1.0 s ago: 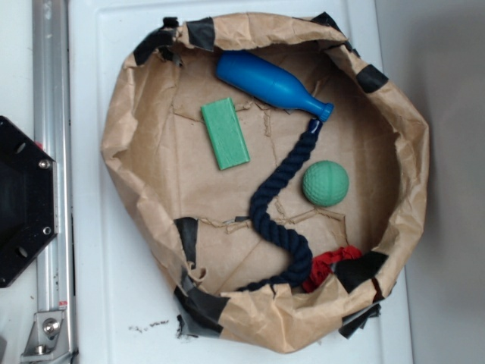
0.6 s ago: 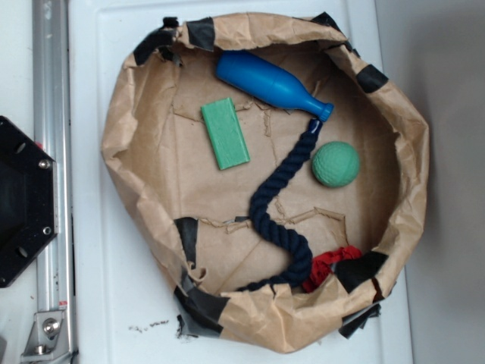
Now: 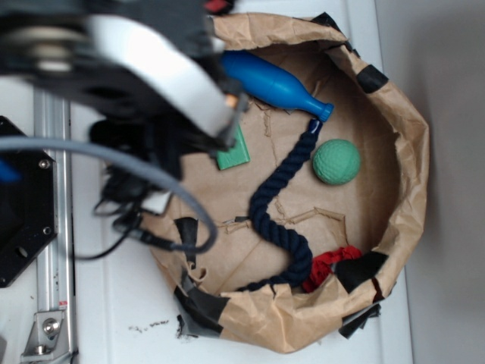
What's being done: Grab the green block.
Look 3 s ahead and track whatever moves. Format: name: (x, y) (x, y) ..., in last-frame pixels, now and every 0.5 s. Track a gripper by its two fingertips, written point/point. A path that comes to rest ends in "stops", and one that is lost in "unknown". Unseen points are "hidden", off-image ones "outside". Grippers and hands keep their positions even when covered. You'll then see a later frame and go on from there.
green block: (225, 133) (225, 133) (224, 135) (223, 138) hidden (217, 129) (233, 113)
black robot gripper: (165, 190)/(231, 102) (200, 170)/(268, 96) (196, 168)/(256, 105) (201, 169)/(255, 117) (211, 162)/(251, 123) (216, 156)/(248, 124) (237, 140)/(267, 108)

